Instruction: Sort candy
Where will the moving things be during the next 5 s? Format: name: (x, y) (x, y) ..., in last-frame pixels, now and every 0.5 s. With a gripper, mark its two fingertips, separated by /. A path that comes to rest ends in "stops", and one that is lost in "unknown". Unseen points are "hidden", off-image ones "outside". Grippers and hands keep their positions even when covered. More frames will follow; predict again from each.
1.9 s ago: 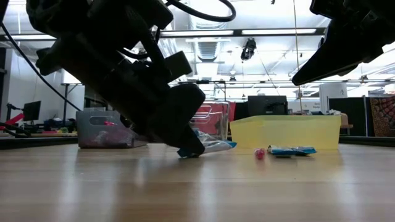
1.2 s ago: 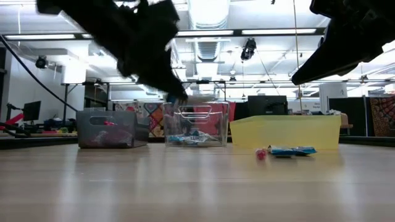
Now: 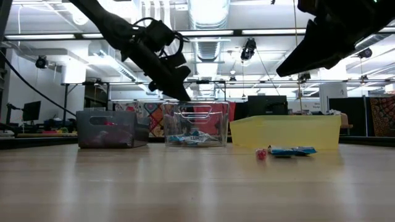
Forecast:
blue and white wrapped candy bar: (187, 97) (186, 137) stops
pink wrapped candy roll: hidden hidden hidden hidden hidden hidden hidden (368, 80) (278, 89) (269, 113) hidden
robot's left gripper: (186, 100)/(187, 100) (185, 102)/(189, 101) (198, 72)/(201, 69) (201, 48)/(203, 45) (199, 46)/(201, 41) (196, 49)/(197, 45) (194, 45)/(194, 39) (175, 56)/(173, 52) (146, 50)/(142, 44) (129, 62)/(127, 57) (133, 54)/(132, 48)
robot's right gripper: (278, 73)/(278, 74) (277, 71)/(278, 72) (284, 73)/(285, 78) outside outside outside outside outside (283, 87)/(282, 87) (264, 111)/(264, 111) (261, 91)/(264, 96)

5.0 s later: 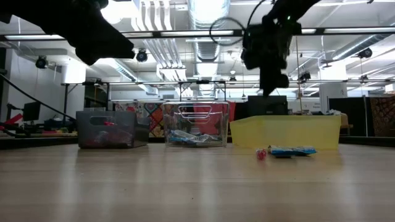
blue and white wrapped candy bar: (300, 150) (300, 150) (300, 150) (295, 151) (307, 151) (316, 152) (317, 149) (298, 118) (242, 39) (213, 16) (213, 14)
pink wrapped candy roll: (260, 154) (260, 154) (260, 154) (261, 154) (248, 154) (244, 154) stops
blue and white wrapped candy bar: (282, 152) (282, 152) (282, 152) (278, 152) (267, 152) stops
robot's left gripper: (133, 54)/(132, 48) (153, 53)/(154, 44) (158, 32)/(158, 21) (150, 23)/(148, 10) (146, 29)/(143, 18) (142, 35)/(139, 25) (140, 39)/(137, 30) (137, 44)/(133, 35) outside (197, 8)/outside (201, 7)/(201, 5)
robot's right gripper: (261, 91)/(264, 96) (299, 74)/(302, 81) (312, 109)/(320, 113) (297, 145)/(310, 145) (301, 159)/(309, 157) (307, 135)/(320, 138) (313, 164)/(328, 163) (305, 140)/(306, 140) (243, 42)/(243, 43) (213, 33)/(213, 34) (214, 28)/(212, 32)

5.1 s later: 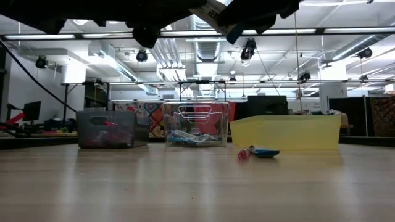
blue and white wrapped candy bar: (214, 14) (185, 69) (184, 105) (190, 137) (190, 137) (190, 137) (190, 137) hidden hidden hidden (190, 137)
pink wrapped candy roll: (244, 154) (244, 154) (244, 154) (244, 154) (244, 154) (244, 154) (244, 154) (244, 154) (241, 153) (234, 147) (235, 118)
robot's left gripper: (202, 3)/(202, 2) (183, 62)/(183, 62) (182, 95)/(182, 96) (189, 99)/(190, 100) (195, 75)/(196, 72) (198, 53)/(199, 49) (223, 102)/(236, 98) (228, 141)/(245, 142) (227, 149)/(242, 152) (228, 150)/(229, 150) (224, 111)/(224, 111)
robot's right gripper: (217, 25)/(215, 30) (243, 8)/(242, 18) (238, 37)/(238, 44) (242, 44)/(242, 51) (243, 67)/(247, 75) (289, 114)/(288, 117) (315, 76)/(310, 82) (306, 74)/(304, 80) (303, 73)/(301, 79) (303, 73)/(300, 78) (292, 81)/(287, 81)

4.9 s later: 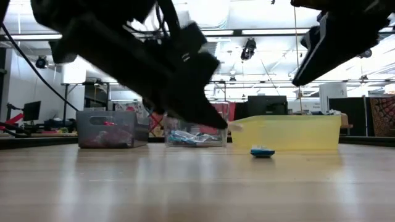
pink wrapped candy roll: (231, 126) (253, 82) (264, 65) (269, 56) (265, 74) (298, 135) (307, 149) stops
robot's left gripper: (221, 123)/(221, 123) (237, 74)/(237, 74) (251, 45)/(251, 45) (251, 44)/(251, 43) (237, 61)/(241, 58) (229, 69)/(234, 69) (215, 80)/(217, 80) (188, 43)/(188, 40) (188, 47)/(188, 45) stops
robot's right gripper: (300, 83)/(296, 85) (277, 63)/(266, 61) (277, 64)/(266, 61) (275, 64)/(274, 64) (266, 68)/(266, 67) (281, 94)/(281, 93) (300, 82)/(300, 82) (326, 128)/(326, 128) (322, 143)/(321, 139) (318, 160)/(317, 155) (321, 159)/(320, 158)

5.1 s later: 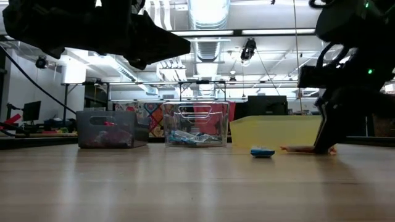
pink wrapped candy roll: (308, 149) (317, 150) (317, 150) (315, 150) (315, 150) (315, 150) (288, 95) (276, 103) hidden hidden hidden
robot's left gripper: (188, 48)/(188, 45) (188, 48)/(188, 45) (187, 44)/(187, 40) (189, 41)/(188, 37) (190, 39)/(189, 35) (189, 40)/(189, 35) (190, 39)/(189, 34) (190, 40)/(189, 34) (185, 45)/(185, 37) (186, 37)/(187, 28) (240, 86)/(250, 78)
robot's right gripper: (318, 152)/(318, 152) (299, 90)/(299, 90) (318, 118)/(318, 118) (321, 133)/(316, 132) (320, 156)/(312, 153) (317, 157)/(316, 156) (288, 99)/(287, 99) (274, 95)/(279, 94) (267, 85)/(276, 89) (291, 39)/(292, 56) (334, 38)/(334, 55)

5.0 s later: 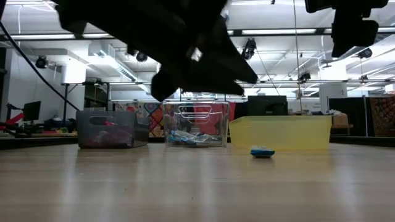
blue and white wrapped candy bar: (262, 152) (262, 152) hidden hidden (251, 122) (212, 74) (191, 84) (190, 107) (194, 135) stops
robot's left gripper: (240, 86)/(250, 78) (243, 124)/(269, 126) (244, 143)/(270, 146) (250, 151)/(260, 153) (257, 137)/(259, 137) (205, 71)/(206, 72) (186, 86)/(186, 86) (183, 95)/(185, 96) (189, 76)/(192, 77) (132, 24)/(129, 21) (99, 38)/(99, 38)
robot's right gripper: (334, 38)/(334, 55) (334, 51)/(333, 65) (329, 55)/(329, 67) (329, 56)/(329, 68) (330, 57)/(329, 69) (328, 58)/(327, 69) (324, 58)/(323, 69) (316, 60)/(316, 68) (304, 66)/(300, 71) (285, 44)/(279, 50) (295, 35)/(289, 43)

